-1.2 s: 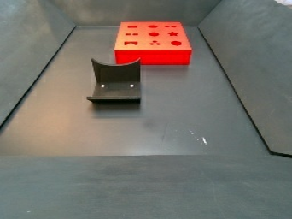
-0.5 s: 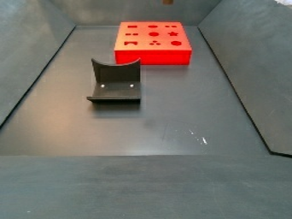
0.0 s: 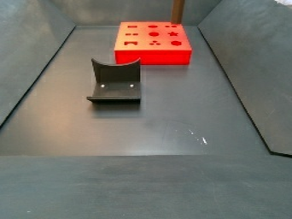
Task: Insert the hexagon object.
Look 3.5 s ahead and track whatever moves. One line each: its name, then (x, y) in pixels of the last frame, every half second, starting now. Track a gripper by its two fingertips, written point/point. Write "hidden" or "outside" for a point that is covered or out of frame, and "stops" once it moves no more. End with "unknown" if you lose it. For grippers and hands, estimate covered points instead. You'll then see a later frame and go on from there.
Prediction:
brown hexagonal peg: (178, 6) (179, 19) (181, 23) (180, 26) (178, 27) (177, 31) (177, 35) (176, 37)
robot gripper: outside (173, 15)/(187, 15) (175, 19)/(188, 19) (174, 22)/(188, 22) (172, 22)/(186, 22) (171, 27)/(185, 27) (171, 31)/(184, 31) (171, 33)/(183, 33)

